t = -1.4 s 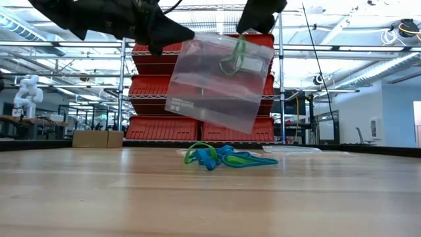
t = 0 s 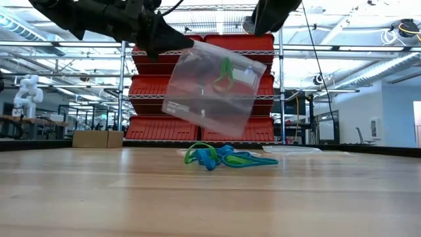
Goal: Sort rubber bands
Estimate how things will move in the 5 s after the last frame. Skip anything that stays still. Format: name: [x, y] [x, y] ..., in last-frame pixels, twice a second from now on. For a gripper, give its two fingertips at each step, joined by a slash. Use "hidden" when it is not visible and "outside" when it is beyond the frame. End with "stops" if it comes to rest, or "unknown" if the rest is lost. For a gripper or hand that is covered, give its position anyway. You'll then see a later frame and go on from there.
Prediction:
clear zip bag: [214, 88] [207, 90] [199, 92] [193, 94] [193, 94] [193, 94] [193, 93] [194, 90] [197, 86] [200, 82] [200, 82]
green rubber band: [224, 76] [216, 79] [207, 83] [200, 86] [199, 86] [199, 86] [200, 86] [203, 83] [204, 77] [205, 73] [205, 72]
green rubber band: [200, 153] [200, 153] [200, 153] [200, 153] [200, 154] [201, 151] [200, 115] [191, 40] [205, 18] [208, 14] [209, 9]
blue rubber band: [205, 160] [205, 160] [205, 160] [205, 160] [205, 160] [203, 161] [196, 163] stops
robot's left gripper: [194, 45]/[194, 45] [182, 44]/[182, 44] [176, 50]/[176, 50] [176, 50]/[176, 50] [176, 51]/[176, 51] [176, 51]/[176, 51] [176, 51]/[176, 51] [176, 47]/[176, 47] [175, 37]/[175, 37] [174, 33]/[174, 33] [174, 33]/[174, 33]
robot's right gripper: [257, 35]/[257, 35] [227, 86]/[227, 88] [209, 126]/[211, 132] [203, 140]/[205, 143] [201, 139]/[206, 144] [204, 146]/[205, 147] [203, 95]/[203, 95] [199, 18]/[199, 18] outside [213, 3]/[213, 3] outside

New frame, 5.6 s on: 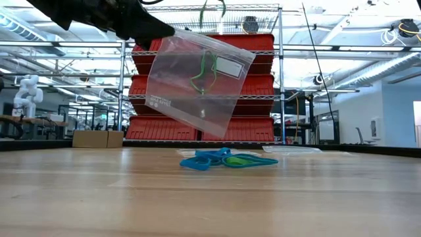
clear zip bag: [200, 82] [200, 82] [200, 82] [200, 81] [201, 80] [196, 81] [182, 82] [189, 85] [195, 86] stops
green rubber band: [205, 72] [205, 72] [205, 72] [205, 72] [207, 76] [208, 88] [194, 100] [206, 104] [212, 107] stops
green rubber band: [212, 9] [212, 14] [210, 14] [206, 37] [201, 53] [193, 56] [185, 97] [199, 110] [204, 114] stops
robot's right gripper: outside outside outside [215, 18]/[215, 18] [205, 39]/[205, 39] [197, 38]/[197, 38] [189, 50]/[193, 54] [234, 32]/[235, 35] [254, 75]/[254, 75] [245, 155]/[243, 155] [236, 154]/[234, 152]

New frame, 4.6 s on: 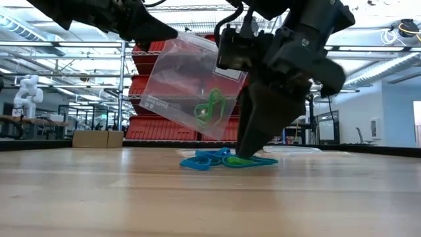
clear zip bag: [196, 86] [195, 86] [195, 87] [194, 88] [192, 90] [193, 92] [192, 95] stops
green rubber band: [214, 106] [214, 107] [213, 108] [212, 110] [209, 114] [209, 117] [208, 123] [207, 124] stops
green rubber band: [207, 114] [206, 114] [206, 115] [205, 117] [203, 120] [203, 123] [202, 129] [201, 130] stops
green rubber band: [239, 160] [239, 160] [239, 160] [241, 160] [254, 145] [283, 139] [294, 158] [295, 158] [296, 158] [282, 111] [265, 58]
teal rubber band: [249, 161] [249, 161] [249, 161] [251, 160] [256, 153] [263, 152] [284, 154] [289, 161] stops
robot's left gripper: [177, 36]/[177, 36] [177, 37]/[177, 37] [177, 37]/[177, 37] [176, 39]/[176, 39] [176, 39]/[176, 39] [175, 45]/[175, 45] [176, 48]/[176, 48] [176, 49]/[176, 49] stops
robot's right gripper: [242, 155]/[240, 154] [235, 153]/[233, 152] [236, 153]/[233, 151] [237, 162]/[235, 160] [236, 131]/[236, 131] [283, 138]/[283, 138] [327, 146]/[319, 141] [301, 152]/[291, 145] [295, 161]/[294, 161] [266, 118]/[266, 118] [259, 52]/[259, 52]

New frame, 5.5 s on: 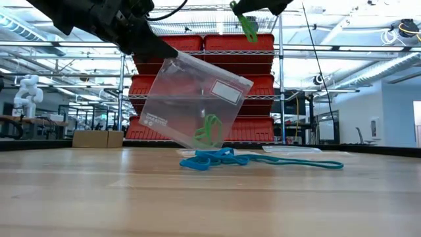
green rubber band: [244, 22] [239, 28] [237, 27] [240, 32] [243, 37] [232, 48] [216, 64] [209, 67] [205, 78] [203, 93] [194, 155]
robot's right gripper: [234, 12]/[234, 12] [230, 19]/[230, 19] [227, 18]/[227, 18] [229, 27]/[229, 27] [240, 26]/[240, 26] [223, 38]/[223, 38] [202, 66]/[202, 66] [200, 59]/[200, 59] [197, 74]/[197, 74] [193, 65]/[195, 69] [193, 62]/[198, 69]

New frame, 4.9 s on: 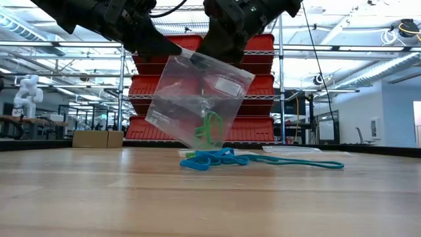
clear zip bag: [199, 99] [188, 98] [177, 96] [166, 96] [163, 98] [164, 98] [169, 98] [172, 97] [171, 97] [168, 97] [160, 104]
green rubber band: [211, 128] [200, 126] [189, 125] [178, 124] [176, 126] [177, 126] [181, 126] [185, 126] [183, 126] [181, 126] [175, 130]
green rubber band: [207, 134] [195, 132] [184, 129] [174, 128] [172, 130] [172, 130] [176, 131] [179, 132] [178, 131] [176, 131] [170, 134]
green rubber band: [194, 155] [194, 155] [194, 155] [194, 155] [192, 153] [193, 91] [192, 70] [190, 54] [188, 59] [184, 67] [174, 89]
robot's left gripper: [181, 52]/[181, 52] [176, 58]/[176, 58] [161, 48]/[161, 48] [155, 50]/[155, 50] [154, 51]/[154, 51] [154, 51]/[154, 51] [156, 49]/[156, 49] [161, 49]/[161, 49] stops
robot's right gripper: [192, 61]/[196, 67] [229, 74]/[230, 79] [242, 124]/[243, 129] [219, 143]/[223, 146] [198, 155]/[201, 155] [192, 88]/[192, 88] [188, 42]/[188, 42] [188, 53]/[188, 53] [185, 65]/[186, 65] [181, 61]/[187, 67] [185, 44]/[191, 54]

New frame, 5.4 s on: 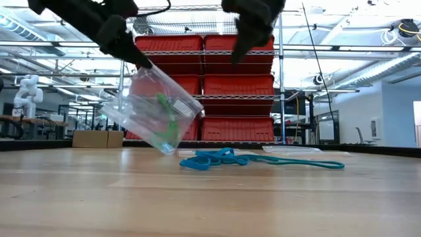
clear zip bag: [154, 109] [142, 126] [131, 143] [130, 152] [130, 152] [125, 153] [88, 157] [79, 158] [71, 154] [77, 157] [86, 162]
green rubber band: [170, 133] [151, 141] [132, 149] [128, 153] [128, 153] [121, 153] [87, 156] [79, 157] [68, 154] [70, 156] [74, 159]
green rubber band: [165, 137] [146, 143] [128, 150] [123, 153] [123, 153] [117, 153] [81, 157] [72, 159] [62, 154] [63, 157] [67, 161]
green rubber band: [165, 107] [156, 125] [146, 144] [147, 154] [147, 154] [139, 154] [105, 157] [97, 157] [88, 154] [95, 156] [105, 159]
robot's left gripper: [151, 65]/[151, 65] [140, 51]/[140, 51] [133, 127]/[132, 127] [141, 142]/[131, 144] [152, 113]/[151, 114] [139, 148]/[139, 149] [103, 142]/[103, 142] [136, 112]/[136, 112] [138, 112]/[138, 112] [137, 110]/[137, 110] [138, 106]/[134, 100]
robot's right gripper: [231, 63]/[233, 64] [239, 93]/[239, 93] [234, 105]/[234, 105] [233, 101]/[233, 101] [202, 132]/[202, 132] [188, 134]/[188, 134] [185, 130]/[185, 130] [165, 138]/[173, 147] [142, 157]/[145, 159] [145, 118]/[145, 118] [169, 130]/[175, 134]

